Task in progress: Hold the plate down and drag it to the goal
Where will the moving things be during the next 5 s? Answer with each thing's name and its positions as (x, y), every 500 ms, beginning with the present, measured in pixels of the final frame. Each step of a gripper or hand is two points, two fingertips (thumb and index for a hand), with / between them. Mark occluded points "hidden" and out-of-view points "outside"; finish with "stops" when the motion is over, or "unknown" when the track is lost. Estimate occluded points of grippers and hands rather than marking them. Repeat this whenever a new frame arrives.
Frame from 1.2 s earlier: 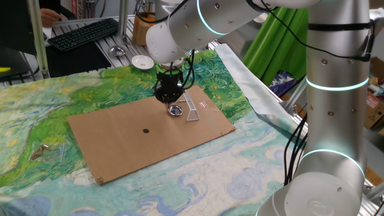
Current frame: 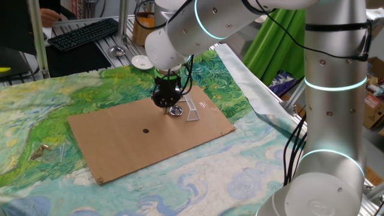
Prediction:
small shiny metal plate: (175, 110) (176, 111) (177, 111) (178, 110) (180, 110) stops
human hand: (58, 20)/(61, 17) (58, 20)/(61, 17) (58, 20)/(61, 17) (58, 20)/(61, 17) (58, 20)/(61, 17) (58, 20)/(61, 17) (58, 20)/(61, 17) (58, 20)/(61, 17) (58, 20)/(61, 17) (59, 20)/(62, 17) (62, 19)/(70, 14)
gripper: (166, 111)/(166, 111) (167, 112)/(167, 112) (168, 111)/(168, 111) (170, 110)/(170, 110) (172, 109)/(172, 109) (174, 109)/(174, 109) (175, 109)/(175, 109) (175, 109)/(175, 109) (172, 107)/(172, 107) (170, 106)/(170, 106) (169, 106)/(169, 106)

